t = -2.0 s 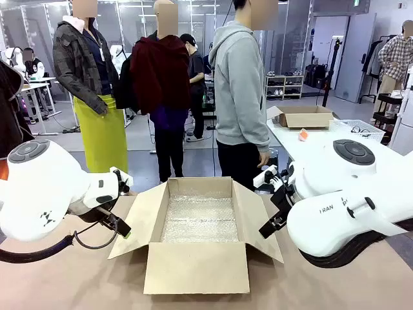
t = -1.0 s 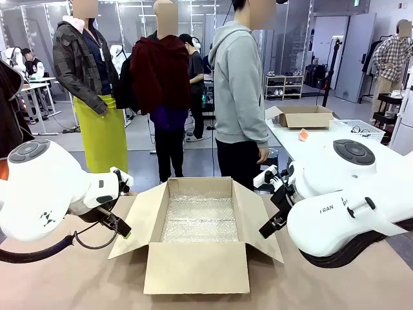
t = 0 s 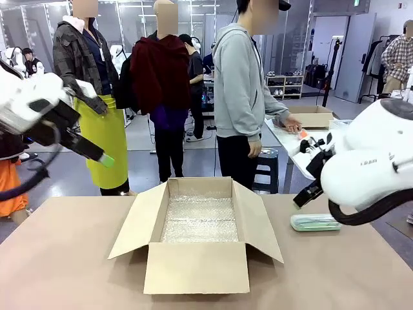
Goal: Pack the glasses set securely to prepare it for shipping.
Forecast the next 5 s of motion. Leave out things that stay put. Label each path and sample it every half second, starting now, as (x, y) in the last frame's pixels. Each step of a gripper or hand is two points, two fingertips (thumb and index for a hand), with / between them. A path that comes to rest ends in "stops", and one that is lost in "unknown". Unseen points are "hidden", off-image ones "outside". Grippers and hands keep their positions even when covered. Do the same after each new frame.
green glasses case: (316, 222) (316, 222) (316, 222) (316, 222) (316, 222) (316, 222) (316, 222) (316, 223) (318, 209) (319, 195) (318, 188)
pink glasses case: (288, 127) (292, 125) (295, 123) (298, 118) (298, 111) (302, 107) (296, 101) (293, 97) (294, 100) (293, 105) (291, 107)
hand on the left: (259, 153)/(250, 158) (276, 146)/(271, 149) (336, 125)/(341, 124) outside outside (310, 99)/(312, 103) (300, 99)/(303, 103) (296, 100)/(299, 103) (297, 102)/(300, 105) (295, 104)/(298, 107) (292, 107)/(294, 111)
hand on the right: (301, 125)/(299, 132) (300, 126)/(297, 132) (288, 122)/(286, 127) outside outside (292, 108)/(287, 112) (286, 105)/(283, 109) (285, 102)/(283, 107) outside outside outside
robot's left gripper: (111, 164)/(94, 155) (90, 150)/(75, 142) stops
robot's right gripper: (318, 193)/(297, 206) (341, 188)/(318, 198) (341, 189)/(320, 201) (332, 183)/(334, 202) (321, 192)/(330, 210) (316, 205)/(323, 222) (313, 214)/(321, 231) (314, 225)/(319, 235) (315, 218)/(320, 229) (317, 188)/(318, 198) (315, 181)/(317, 191)

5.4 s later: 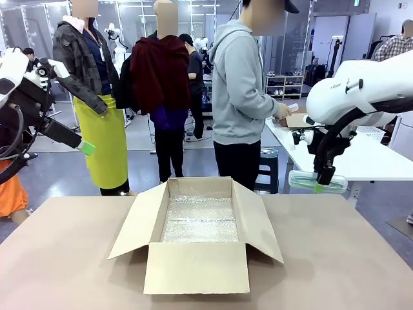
green glasses case: (318, 181) (286, 166) (230, 167) (212, 179) (208, 193) (205, 203) (205, 209) stops
hand on the left: (288, 108)/(291, 114) outside (284, 120)/(286, 125) outside outside (285, 103)/(289, 106) (286, 103)/(290, 106) (285, 103)/(289, 106) (285, 103)/(289, 106) (285, 103)/(288, 106) outside
robot's right gripper: (315, 182)/(317, 192) (284, 166)/(287, 176) (231, 167)/(234, 175) (212, 179)/(214, 187) (206, 192)/(206, 203) (205, 197)/(205, 213) (204, 196)/(204, 212) (204, 197)/(205, 212) (204, 197)/(205, 213) (205, 194)/(205, 210) (219, 169)/(214, 184)

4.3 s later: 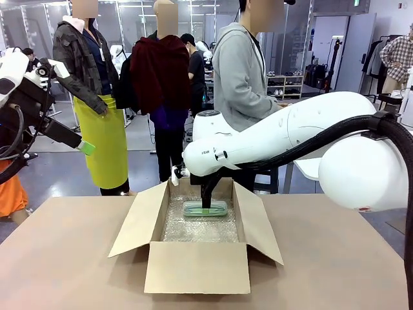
hand on the left: (285, 103)/(288, 106) outside outside outside (288, 117)/(290, 122) stops
robot's right gripper: (204, 197)/(205, 213) (211, 177)/(208, 192) (232, 167)/(224, 181) (268, 168)/(252, 177) (322, 167)/(301, 174) (358, 165)/(330, 169) stops

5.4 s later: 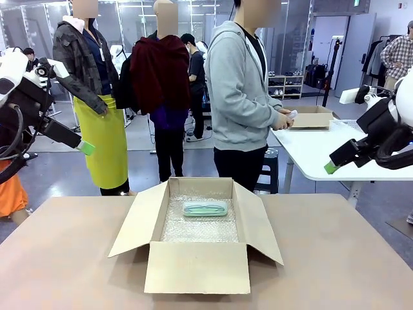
hand on the left: (290, 118)/(293, 123) (290, 118)/(293, 123) (290, 118)/(293, 123) (290, 118)/(293, 123) (290, 118)/(293, 123) (290, 118)/(293, 123) (290, 118)/(293, 123) (289, 118)/(292, 124) (289, 121)/(292, 127) (288, 123)/(291, 129) (291, 125)/(295, 131)
hand on the right: (291, 112)/(292, 118) (291, 112)/(292, 118) (291, 112)/(292, 118) (291, 112)/(292, 118) (291, 112)/(292, 118) (291, 112)/(292, 118) (291, 112)/(292, 118) (290, 113)/(292, 119) (291, 115)/(293, 122) (291, 117)/(295, 125) (294, 118)/(296, 127)

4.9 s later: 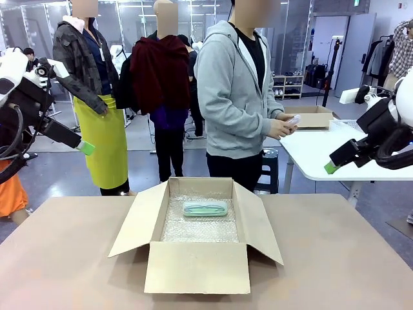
pink glasses case: (291, 122) (294, 130) (308, 183) (324, 222) stops
hand on the left: (290, 124)/(294, 130) (295, 129)/(300, 134) (303, 181)/(312, 187) (305, 227)/(331, 224) (292, 199)/(302, 200) (279, 170)/(274, 176) (250, 172)/(243, 176) (276, 158)/(268, 163) (295, 159)/(295, 161) (314, 160)/(321, 160) (298, 153)/(302, 155)
hand on the right: (295, 117)/(297, 127) (292, 124)/(292, 130) (293, 130)/(287, 136) (292, 130)/(287, 136) (292, 125)/(288, 131) (293, 121)/(288, 127) (290, 116)/(286, 124) (285, 116)/(283, 124) (283, 115)/(281, 122) (280, 114)/(279, 119) (285, 121)/(283, 127)
robot's right gripper: (356, 165)/(328, 170) (356, 165)/(328, 170) (356, 165)/(328, 170) (356, 165)/(328, 170) (356, 165)/(328, 170) (358, 167)/(330, 171) (360, 177)/(332, 178) (348, 186)/(323, 187) (334, 187)/(320, 196) (333, 186)/(332, 199) (331, 187)/(330, 199)

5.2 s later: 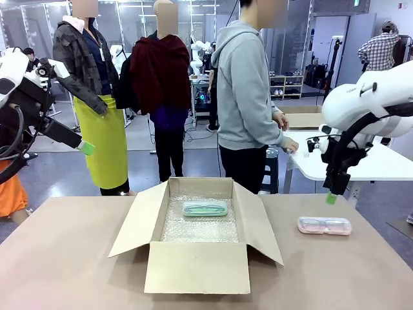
pink glasses case: (325, 225) (325, 225) (325, 225) (325, 225) (323, 225) (324, 217) (322, 191) (293, 176) (242, 183) (214, 198) (204, 212)
hand on the left: (292, 150)/(295, 153) (294, 126)/(293, 131) (276, 132)/(270, 139) (322, 134)/(325, 139) (318, 149)/(322, 151) (319, 147)/(323, 150) (314, 142)/(318, 145) (300, 148)/(303, 151) (297, 150)/(303, 150) (297, 154)/(303, 153) outside
hand on the right: (287, 123)/(285, 130) outside (283, 113)/(284, 119) outside outside outside outside outside outside outside outside
robot's right gripper: (327, 189)/(330, 203) (320, 205)/(327, 220) (322, 214)/(329, 231) (320, 219)/(328, 237) (323, 223)/(329, 236) (324, 220)/(329, 230) (325, 190)/(330, 200) (298, 174)/(300, 184) (242, 181)/(239, 191) (217, 197)/(212, 207) (206, 212)/(204, 225)

